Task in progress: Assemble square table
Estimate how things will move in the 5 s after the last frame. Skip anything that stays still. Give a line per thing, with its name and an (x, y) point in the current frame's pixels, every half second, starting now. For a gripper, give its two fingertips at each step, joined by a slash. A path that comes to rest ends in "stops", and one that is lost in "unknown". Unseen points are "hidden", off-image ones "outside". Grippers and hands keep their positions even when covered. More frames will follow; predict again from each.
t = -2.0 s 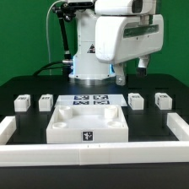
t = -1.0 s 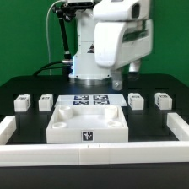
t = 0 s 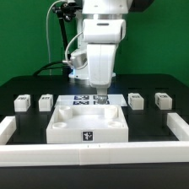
white square tabletop: (88, 123) (88, 123) (88, 123) (88, 123) (87, 122) (87, 122) (88, 122) (111, 125) (115, 126) (136, 128) (140, 131)
gripper: (103, 101)/(105, 92) (99, 102)/(98, 92) (94, 105)/(94, 94) (94, 112)/(94, 101) (94, 112)/(94, 105) (94, 109)/(94, 108) (95, 109)/(95, 108) (117, 112)/(116, 111) (116, 112)/(116, 111) (133, 113)/(132, 112) (138, 115)/(137, 114)

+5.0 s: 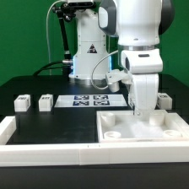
gripper: (138, 115)/(137, 114) (139, 118)/(136, 112) (139, 121)/(135, 110) (139, 102)/(142, 94) (144, 95)/(150, 89) (143, 93)/(162, 89) (151, 92)/(176, 89) (159, 92)/(184, 89) (156, 91)/(181, 89) (157, 90)/(181, 87) (154, 91)/(178, 89)

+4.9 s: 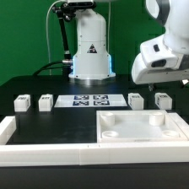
white table leg: (163, 101) (163, 101) (163, 101) (163, 99) (163, 87) (163, 75) (165, 73) (167, 65) (168, 65) (169, 63) (171, 69)
gripper: (155, 90)/(179, 87) (155, 96)/(178, 93) (152, 98)/(174, 96) (157, 98)/(168, 97) (158, 97)/(168, 96) (157, 71)/(168, 69) (159, 69)/(170, 68) (159, 62)/(171, 60) (160, 62)/(172, 60) (162, 56)/(174, 54) (160, 65)/(173, 63)

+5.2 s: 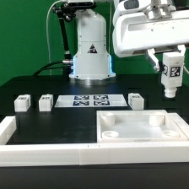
white table leg: (172, 73) (170, 87) (168, 101) (170, 107) (172, 111) (174, 115) stops
gripper: (163, 70)/(176, 68) (161, 85)/(174, 83) (157, 94)/(170, 93) (161, 105)/(175, 103) (163, 109)/(177, 107) (164, 111)/(177, 109) (157, 113)/(183, 109) (155, 113)/(186, 109) (159, 101)/outside (159, 103)/outside (158, 102)/(187, 94)

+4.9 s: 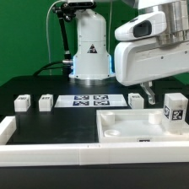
gripper: (158, 102)/(187, 94) (152, 106)/(184, 100) (156, 107)/outside (154, 108)/(187, 104) (161, 105)/(187, 102) (167, 104)/(182, 103) (163, 103)/(180, 103) (167, 102)/(181, 104) (172, 102)/(183, 105) (164, 102)/outside (157, 105)/outside

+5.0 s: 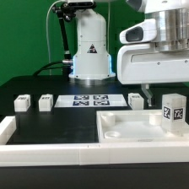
white table leg: (173, 115) (176, 116) (178, 116) (176, 115) (174, 115) (173, 116) (173, 116) (173, 116) (173, 116) (173, 116) (175, 115)
gripper: (157, 105)/outside (166, 106)/outside (170, 106)/outside (168, 106)/(183, 104) (164, 107)/(180, 106) (169, 107)/(184, 107) (172, 105)/(186, 107) (166, 103)/outside (161, 103)/outside (160, 107)/outside (165, 108)/(187, 100)

